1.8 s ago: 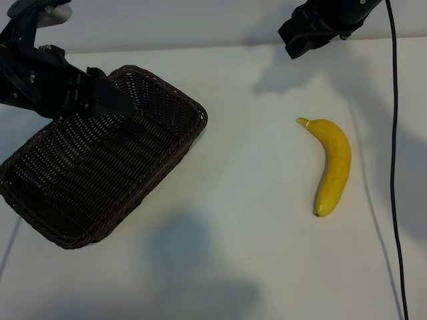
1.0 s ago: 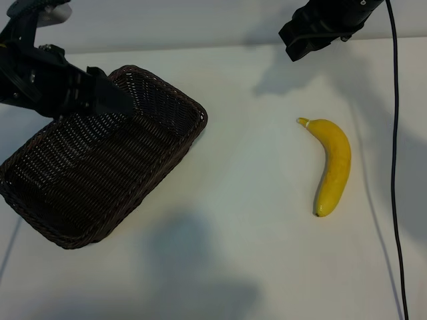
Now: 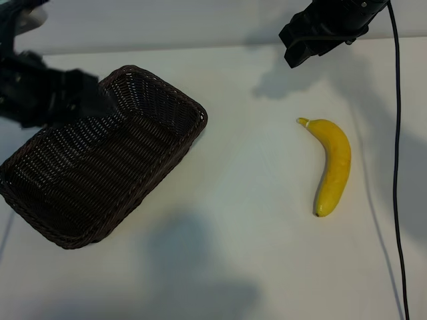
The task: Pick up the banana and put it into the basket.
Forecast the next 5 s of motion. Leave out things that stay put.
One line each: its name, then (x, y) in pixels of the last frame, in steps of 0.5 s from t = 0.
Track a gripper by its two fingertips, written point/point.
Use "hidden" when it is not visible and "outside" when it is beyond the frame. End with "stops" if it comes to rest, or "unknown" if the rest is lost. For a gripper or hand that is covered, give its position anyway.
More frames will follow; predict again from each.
dark brown wicker basket: (102, 157) (102, 157) (102, 157) (102, 157) (102, 157) (102, 157) (102, 157) (103, 156) (118, 159) (125, 162) (136, 158)
robot's left gripper: (83, 114)/(113, 108) (45, 172)/(77, 159) outside/(9, 196) outside/(6, 221) outside/(30, 207) (18, 222)/(51, 204) (32, 220)/(60, 202) (40, 223)/(64, 207) (50, 210)/(59, 204) (50, 210)/(59, 204) (53, 186)/(62, 182)
robot's right gripper: (291, 62)/(315, 52) (291, 62)/(315, 52) (291, 62)/(315, 52) (291, 62)/(315, 52) (291, 63)/(316, 53) (292, 64)/(316, 54) (292, 66)/(317, 56) (294, 70)/(318, 60) stops

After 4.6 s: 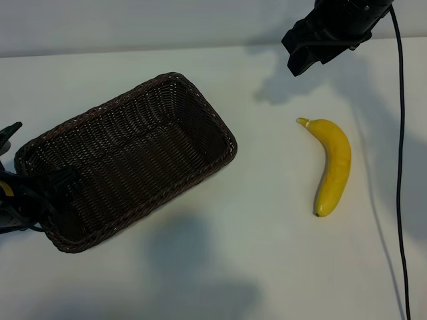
dark brown wicker basket: (125, 162) (138, 157) (151, 152) (161, 144) (163, 129) (165, 114) (176, 124) (186, 129) (187, 135) stops
robot's left gripper: (50, 210)/(59, 204) (56, 176)/(65, 172) (58, 159)/(68, 156) (69, 150)/(78, 147) (71, 135)/(79, 133) (84, 122)/(91, 119) (100, 134)/(107, 131) (112, 130)/(119, 128) (114, 136)/(121, 133) stops

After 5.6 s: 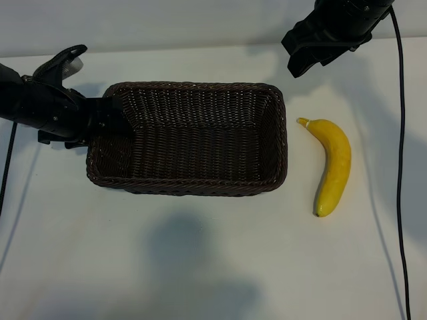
robot's left gripper: (110, 142)/(131, 133) (108, 145)/(130, 137) (92, 148)/(116, 142) (67, 127)/(94, 122) (53, 119)/(81, 117) (64, 126)/(91, 124) stops
robot's right gripper: (294, 71)/(319, 62) (294, 71)/(319, 62) (294, 71)/(319, 62) (294, 71)/(319, 62) (294, 71)/(319, 62) (294, 71)/(319, 62) (312, 70)/(339, 59) (325, 65)/(358, 52) (349, 89)/(383, 75) (347, 119)/(380, 107) (337, 140)/(369, 131)

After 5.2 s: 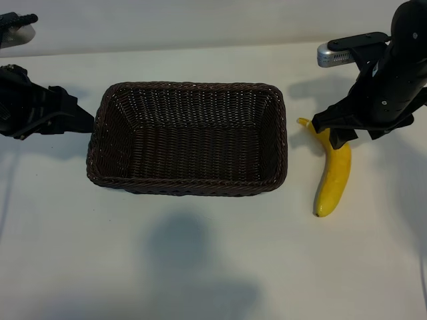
yellow banana: (334, 163) (334, 163) (334, 163) (332, 164) (332, 165) (333, 169) (338, 164) (345, 140) (346, 119) (340, 114) (319, 105)
robot's right gripper: (336, 145)/(369, 136) (328, 157)/(359, 150) (323, 165)/(352, 158) (321, 169)/(350, 162) (325, 168)/(346, 163) (325, 168)/(346, 163) (334, 169)/(355, 164) (339, 139)/(362, 133) (342, 119)/(366, 113) (336, 123)/(357, 114) (316, 96)/(337, 87)

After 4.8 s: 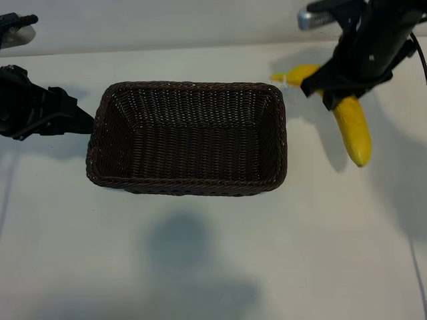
yellow banana: (335, 105) (295, 105) (252, 120) (232, 128) (220, 128) (207, 128) (196, 128) (190, 130) (188, 140) (183, 150) (182, 153)
robot's right gripper: (329, 106)/(351, 98) (289, 107)/(310, 96) (238, 120)/(257, 107) (229, 129)/(246, 115) (211, 110)/(229, 97) (199, 132)/(214, 116) (194, 131)/(205, 112) (186, 132)/(194, 112) (185, 145)/(192, 127) (180, 162)/(187, 143) (181, 160)/(188, 141)

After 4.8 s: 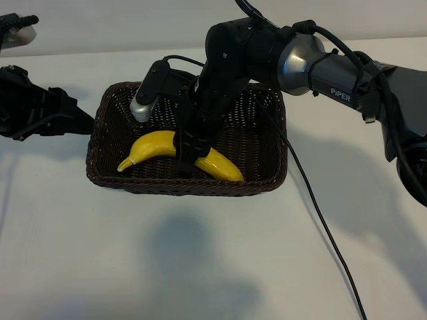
robot's right gripper: (181, 160)/(188, 141) (179, 163)/(189, 139) (176, 141)/(188, 114) (192, 121)/(206, 94) (205, 103)/(223, 78) (236, 73)/(258, 51) (244, 67)/(268, 46) (270, 65)/(294, 47) (294, 74)/(318, 57) (276, 98)/(299, 82) (275, 98)/(298, 83)

